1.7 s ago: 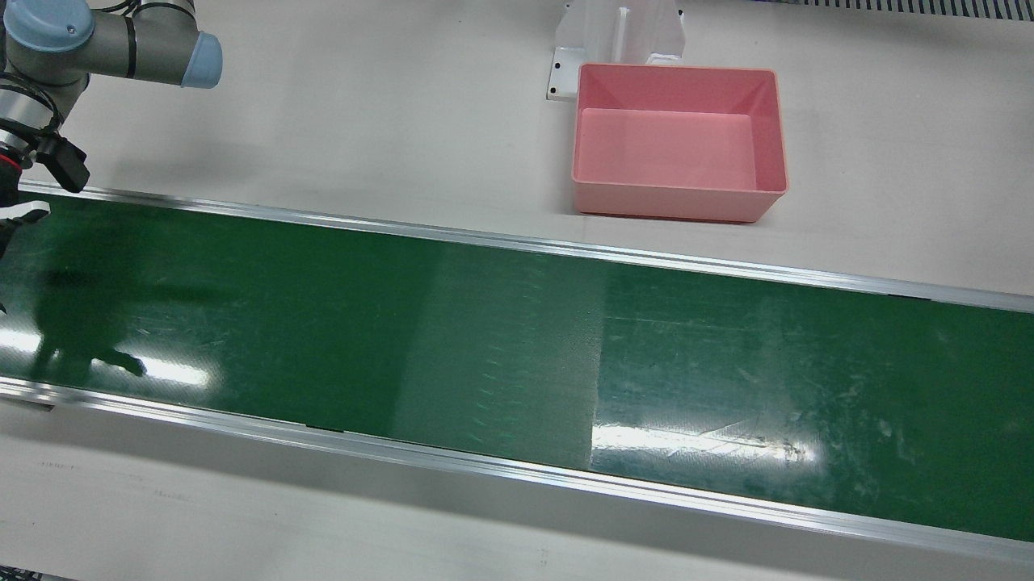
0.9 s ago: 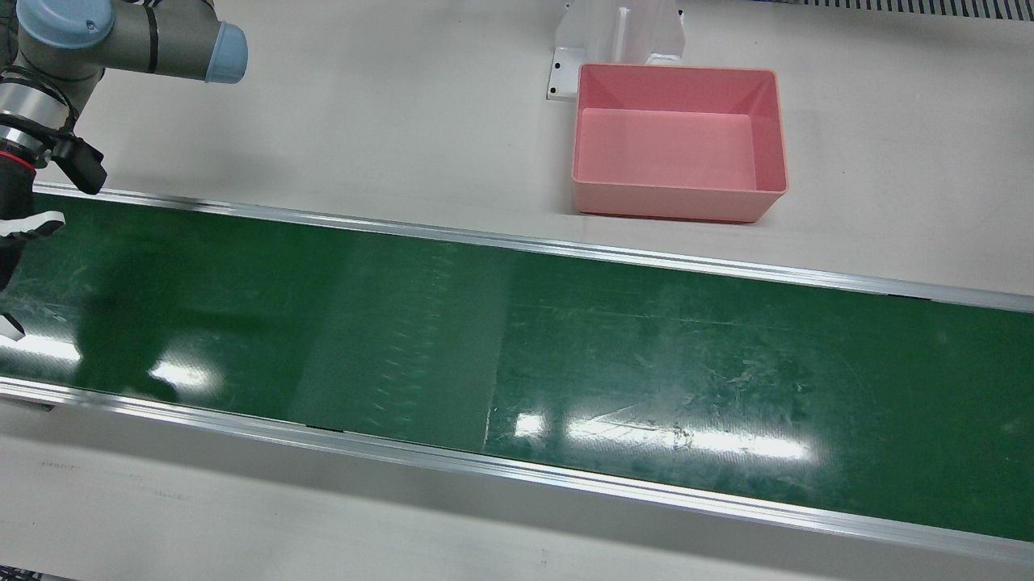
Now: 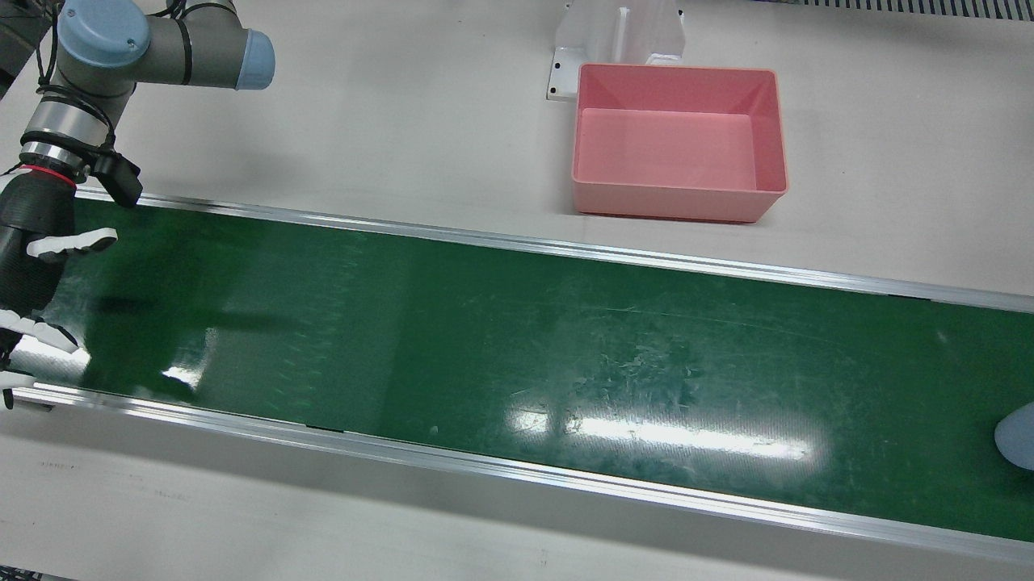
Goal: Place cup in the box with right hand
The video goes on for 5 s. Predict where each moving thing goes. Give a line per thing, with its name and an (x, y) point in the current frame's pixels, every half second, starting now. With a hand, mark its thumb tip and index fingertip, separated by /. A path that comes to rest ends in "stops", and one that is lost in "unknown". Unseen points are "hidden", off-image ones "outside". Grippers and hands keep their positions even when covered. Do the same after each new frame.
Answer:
blue plastic cup: (1028, 436) (982, 422) (937, 408) (877, 399) (817, 389) (750, 379) (681, 369) (612, 360) (561, 353) (506, 345) (441, 336)
five-fingered robot hand: (115, 237)/(76, 347) (127, 238)/(89, 349) (139, 239)/(102, 350) (149, 240)/(112, 351) (160, 240)/(123, 352) (166, 241)/(124, 357) (170, 241)/(123, 364) (175, 242)/(123, 370) (190, 239)/(140, 368) (200, 237)/(150, 367) (199, 237)/(145, 370)

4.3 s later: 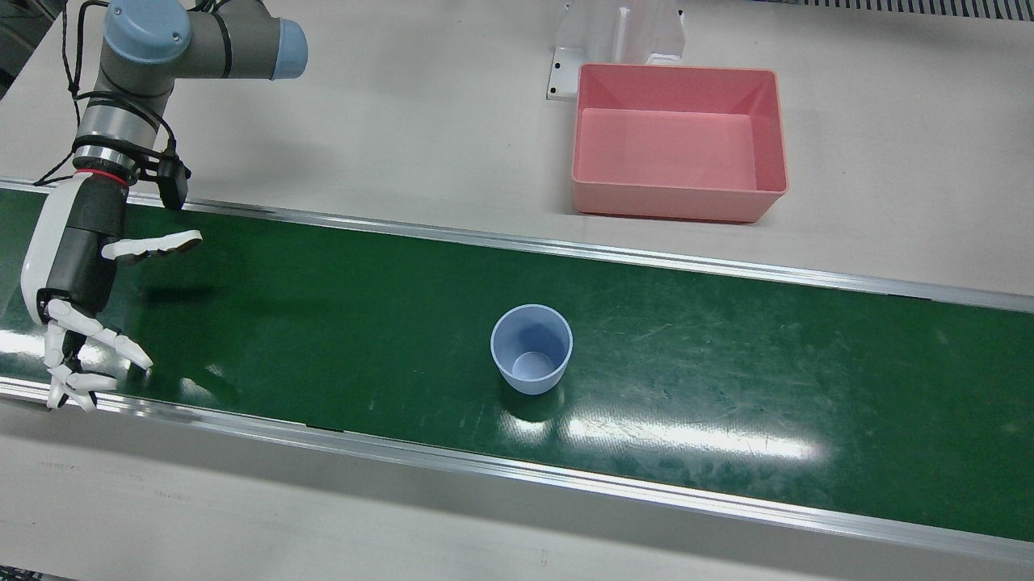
blue plastic cup: (532, 349) (467, 340) (402, 331) (340, 323) (278, 315) (224, 308) (190, 304) (156, 297) (142, 260) (146, 230) (263, 183)
five-fingered robot hand: (200, 237)/(152, 366) (200, 237)/(147, 369) (199, 237)/(143, 371) (206, 240)/(155, 369) (213, 243)/(166, 368) (218, 245)/(174, 367) (217, 245)/(171, 368) (211, 250)/(157, 360) (205, 222)/(143, 321) (209, 192)/(147, 292) (313, 142)/(270, 243)

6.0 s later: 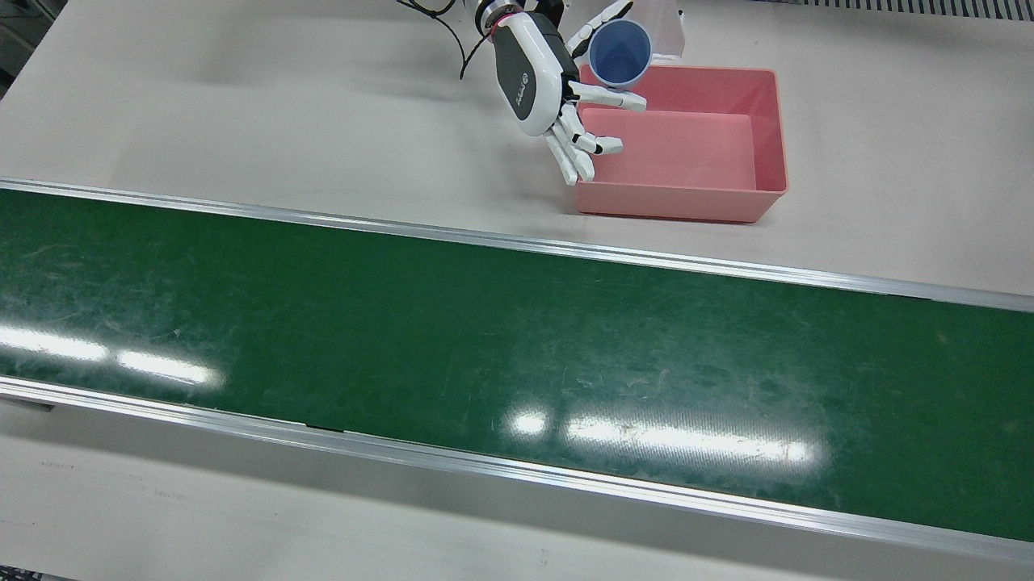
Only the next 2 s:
blue plastic cup: (619, 53) (604, 115) (645, 135) (702, 143) (742, 149)
five-fingered robot hand: (630, 5)/(645, 105) (630, 27)/(650, 102) (501, 43)/(503, 133) (332, 57)/(310, 174) (217, 66)/(178, 202)

